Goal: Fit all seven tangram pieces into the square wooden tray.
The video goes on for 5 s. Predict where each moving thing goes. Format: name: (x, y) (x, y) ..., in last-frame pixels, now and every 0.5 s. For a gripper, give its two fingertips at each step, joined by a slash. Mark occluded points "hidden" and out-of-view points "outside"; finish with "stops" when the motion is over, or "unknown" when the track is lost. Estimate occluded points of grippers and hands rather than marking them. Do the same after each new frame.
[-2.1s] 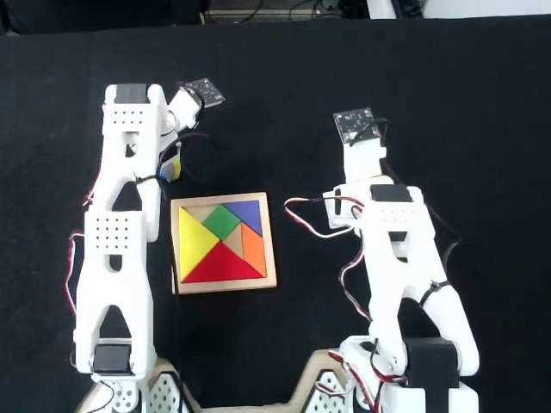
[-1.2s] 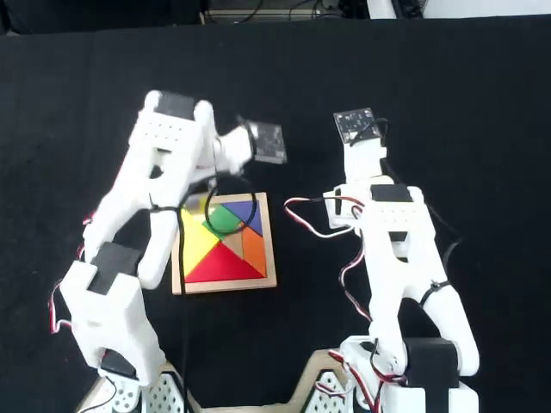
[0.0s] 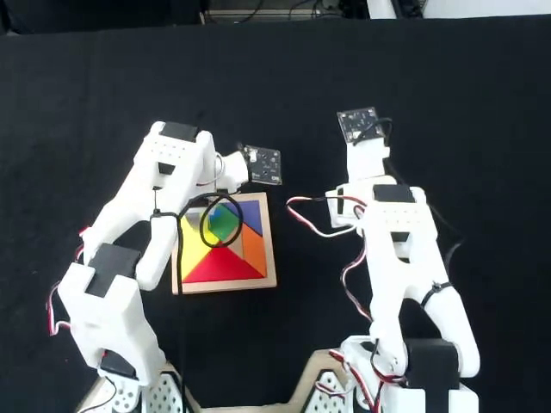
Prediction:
small blue triangle: (208, 213) (207, 209) (202, 210) (200, 211) (200, 211) (200, 211) (200, 211) (202, 205) (205, 199) stops
square wooden tray: (223, 244) (223, 244) (223, 244) (223, 244) (223, 244) (223, 244) (223, 244) (223, 238) (223, 232) stops
left gripper: (201, 210)/(199, 226) (200, 208)/(197, 227) (201, 196)/(207, 215) (172, 179)/(199, 189) (106, 235)/(138, 234) (55, 298)/(81, 286) (34, 327)/(60, 310) (34, 329)/(60, 313) (34, 317)/(62, 301) (40, 233)/(77, 215) (68, 87)/(116, 74)
right gripper: (356, 215)/(363, 214) (356, 215)/(363, 214) (356, 215)/(363, 214) (353, 215)/(360, 214) (320, 220)/(327, 218) (234, 258)/(239, 253) (195, 285)/(198, 279) (193, 284)/(196, 278) (198, 264)/(201, 258) (247, 191)/(252, 187) (401, 93)/(408, 93)

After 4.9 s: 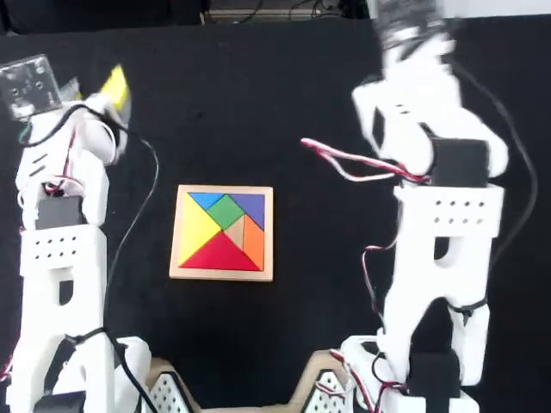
left gripper: (74, 79)/(119, 65) (41, 120)/(105, 110) (9, 160)/(92, 155) (16, 146)/(83, 131) (63, 161)/(114, 149) (108, 216)/(150, 209) (124, 263)/(164, 259) (129, 268)/(169, 268) (128, 271)/(164, 270) (130, 273)/(152, 275) (132, 274)/(144, 277)
right gripper: (394, 93)/(401, 93) (428, 95)/(436, 95) (461, 96)/(472, 96) (416, 134)/(424, 134) (367, 147)/(373, 147) (366, 217)/(373, 218) (379, 279)/(386, 280) (367, 284)/(373, 283) (360, 286)/(367, 285) stops

